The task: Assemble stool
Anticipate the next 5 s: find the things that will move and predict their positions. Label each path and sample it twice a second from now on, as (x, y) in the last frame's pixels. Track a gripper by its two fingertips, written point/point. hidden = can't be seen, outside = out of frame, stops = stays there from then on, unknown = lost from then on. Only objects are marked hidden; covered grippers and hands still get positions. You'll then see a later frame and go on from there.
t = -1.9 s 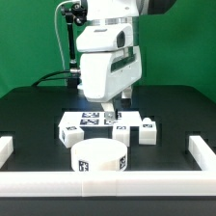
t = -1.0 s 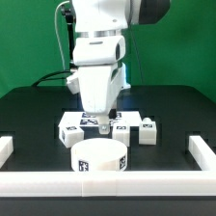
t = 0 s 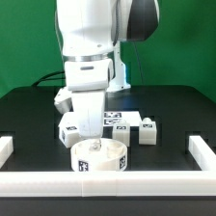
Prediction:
round white stool seat: (99, 156) (98, 156) (99, 157) (101, 158) (110, 159) (130, 161) (164, 164) (173, 164) stops
gripper: (97, 147)/(98, 133) (100, 155)/(101, 140) (100, 153)/(100, 144) (100, 149)/(100, 148) (100, 149)/(100, 148) (135, 153)/(135, 152) (165, 155)/(165, 155) (170, 155)/(170, 154) (171, 154)/(168, 140) (161, 135)/(160, 122) (137, 133)/(141, 122)

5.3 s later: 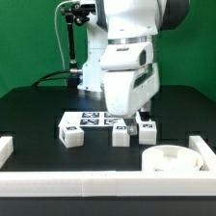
gripper: (135, 133)/(144, 122) (133, 132)/(156, 122) (131, 131)/(162, 123) (137, 125)/(171, 123) (136, 128)/(169, 126) (135, 123)/(168, 122) (137, 121)/(169, 120) (138, 123)/(170, 122) (138, 127)/(170, 125) (140, 130)/(171, 127) (140, 130)/(172, 128)

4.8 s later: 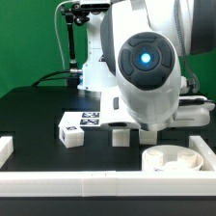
white stool leg: (148, 132) (148, 132) (152, 132) (156, 132) (163, 108) (166, 100) (165, 106) (164, 113) (163, 115) (165, 122) (168, 131)
gripper: (140, 129)/(171, 127) (142, 131)/(173, 130) (143, 137)/(174, 135) (150, 137)/(166, 135) (154, 116)/(171, 113) (158, 103)/(175, 99) (157, 113)/(175, 109) (154, 115)/(173, 111) (153, 109)/(174, 106) (150, 114)/(170, 112) (158, 129)/(180, 127)

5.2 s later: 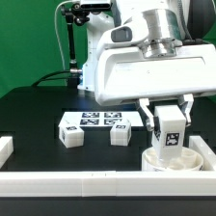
round white stool seat: (172, 164) (172, 164) (172, 164) (172, 163) (171, 162) (168, 162) stops
white stool leg: (169, 135) (177, 134) (178, 135) (184, 136) (180, 139) (176, 141) (175, 141) stops
gripper: (159, 129)/(180, 127) (168, 127)/(189, 125) (168, 129)/(189, 127) (174, 130)/(194, 128) (171, 134)/(191, 131) (166, 135)/(186, 133) (159, 136)/(194, 132) (158, 128)/(198, 123) (159, 128)/(198, 122) (164, 125)/(205, 117) (161, 123)/(202, 115)

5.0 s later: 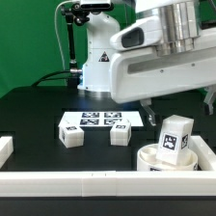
gripper: (161, 123)/(202, 115) (161, 119)/(204, 113) (161, 118)/(203, 110) (163, 120)/(198, 111) (172, 122)/(183, 115) (177, 121)/(173, 116) (188, 120)/(163, 117) (189, 129)/(156, 124) (192, 138)/(165, 133) (186, 137)/(169, 134) (183, 137)/(171, 134)

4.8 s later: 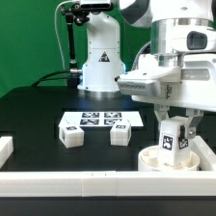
round white stool seat: (169, 164) (170, 163) (171, 163) (173, 163) (174, 162) (174, 161) (175, 163) stops
white stool leg: (174, 143) (173, 143) (172, 143) (170, 143) (171, 143) (189, 142) (189, 143) (190, 144) (191, 144) stops
gripper: (185, 137)/(169, 134) (179, 138)/(175, 134) (174, 138)/(178, 135) (170, 139)/(182, 135) (162, 141)/(183, 138) (179, 139)/(201, 137) (180, 139)/(201, 138) (183, 137)/(198, 138) (185, 137)/(199, 139) (177, 122)/(208, 120) (173, 123)/(213, 119)

